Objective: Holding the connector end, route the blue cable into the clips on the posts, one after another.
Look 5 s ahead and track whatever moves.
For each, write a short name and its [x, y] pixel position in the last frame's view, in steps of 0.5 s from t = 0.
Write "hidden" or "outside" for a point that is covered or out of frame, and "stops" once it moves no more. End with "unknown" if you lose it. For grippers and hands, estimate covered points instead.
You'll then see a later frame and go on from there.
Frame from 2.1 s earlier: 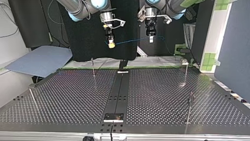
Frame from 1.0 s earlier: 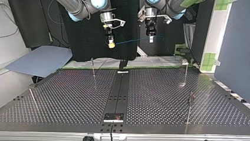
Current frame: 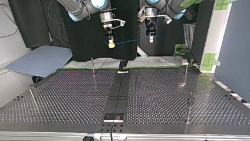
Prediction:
blue cable: [141, 39] [141, 39] [141, 39] [142, 39] [143, 38] [144, 37] [142, 36] [142, 36] [141, 39] [142, 44] [146, 51]
robot's left gripper: [150, 41] [150, 41] [150, 41] [150, 41] [150, 41] [151, 40] [152, 39] [153, 38] [152, 41] [155, 43] [161, 49]
robot's right gripper: [112, 45] [112, 45] [112, 45] [112, 45] [112, 45] [115, 40] [113, 41] [112, 39] [111, 44] [114, 55] [117, 62]

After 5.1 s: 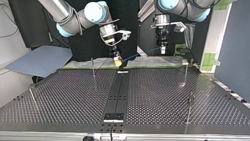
blue cable: [146, 52] [156, 62] [161, 70] [162, 73] [164, 76] [167, 81] [170, 82] [173, 84] [175, 86] [175, 87] [174, 88]
robot's left gripper: [162, 51] [175, 66] [191, 74] [189, 73] [194, 80] [201, 88] [202, 90] [208, 95] [208, 97] [206, 99] [207, 104]
robot's right gripper: [119, 62] [122, 68] [123, 75] [125, 79] [126, 81] [128, 84] [133, 85] [139, 86] [141, 88] [139, 87] [138, 88]

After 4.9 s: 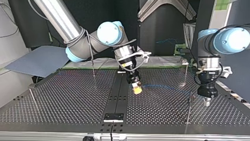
blue cable: [174, 88] [173, 88] [173, 90] [172, 93] [171, 97] stops
robot's left gripper: [206, 103] [206, 103] [206, 105] [207, 107] [204, 107] [204, 108] [204, 110] [202, 110] [203, 106] [207, 104] [196, 93]
robot's right gripper: [138, 88] [136, 89] [135, 91] [130, 94] [126, 97] [127, 98] [129, 102] [129, 101] [128, 101] stops

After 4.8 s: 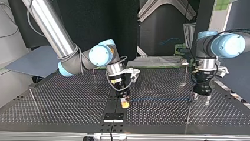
robot's left gripper: [200, 100] [197, 90] [190, 84] [194, 79] [183, 79] [184, 77] [185, 82] [192, 86] [191, 86] [191, 86] [193, 86]
robot's right gripper: [126, 102] [127, 101] [128, 101] [128, 101] [128, 100] [128, 100] [127, 100] [127, 100] [127, 99] [128, 98] [129, 97]

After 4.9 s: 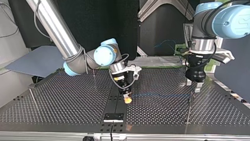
robot's left gripper: [192, 86] [193, 86] [190, 88] [182, 87] [176, 91] [173, 91] [173, 96] [172, 99] [170, 101] [172, 101] [173, 101]

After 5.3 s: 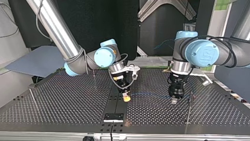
blue cable: [172, 96] [172, 95] [173, 95] [173, 95] [171, 92] [169, 90] [167, 89] [164, 86] [161, 81] [159, 77] [157, 76]
robot's left gripper: [173, 101] [165, 100] [154, 93] [146, 87] [144, 82] [137, 77] [134, 72] [132, 71] [130, 66] [128, 58] [126, 54]
robot's right gripper: [128, 96] [127, 93] [126, 88] [125, 82] [122, 76] [120, 72] [118, 66] [115, 58] [111, 57] [107, 52] [102, 48]

